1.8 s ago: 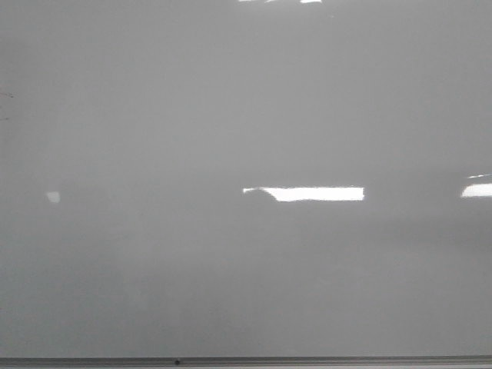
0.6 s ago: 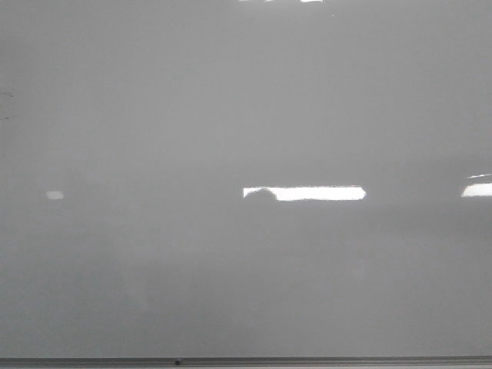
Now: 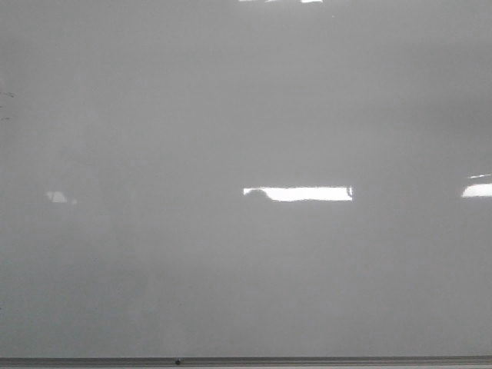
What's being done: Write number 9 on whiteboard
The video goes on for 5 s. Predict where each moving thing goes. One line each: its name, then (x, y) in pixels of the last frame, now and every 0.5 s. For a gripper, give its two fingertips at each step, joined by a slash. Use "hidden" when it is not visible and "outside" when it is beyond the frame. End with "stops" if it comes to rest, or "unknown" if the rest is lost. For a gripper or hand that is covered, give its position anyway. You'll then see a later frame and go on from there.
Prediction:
whiteboard marker with taped red piece: hidden hidden hidden hidden hidden hidden hidden (137, 69) (198, 108) (249, 116) (299, 115)
left gripper: outside outside outside outside outside (4, 59)/(5, 51) (39, 52)/(47, 41) (111, 126)/(122, 109) (161, 173)/(175, 156) (146, 146)/(162, 127) (113, 99)/(129, 77)
right gripper: outside outside outside outside outside outside outside outside (288, 131)/(283, 85) (320, 116)/(312, 78) (361, 96)/(350, 70)

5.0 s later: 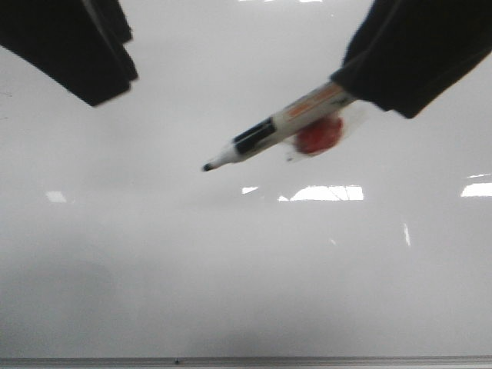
whiteboard marker with taped red piece: (301, 115) (422, 54) (415, 29) (342, 64) (349, 69) (367, 78) (372, 108) (372, 125) (279, 91) (132, 41) (12, 0)
left gripper: (111, 96)/(128, 75) outside outside outside outside outside outside (255, 142)/(271, 117) outside outside outside
right gripper: (363, 95)/(352, 69) outside (442, 27)/(438, 11) (371, 63)/(367, 47) (380, 71)/(375, 54) (410, 84)/(405, 63) (442, 115)/(437, 86) (458, 133)/(456, 97) outside outside outside

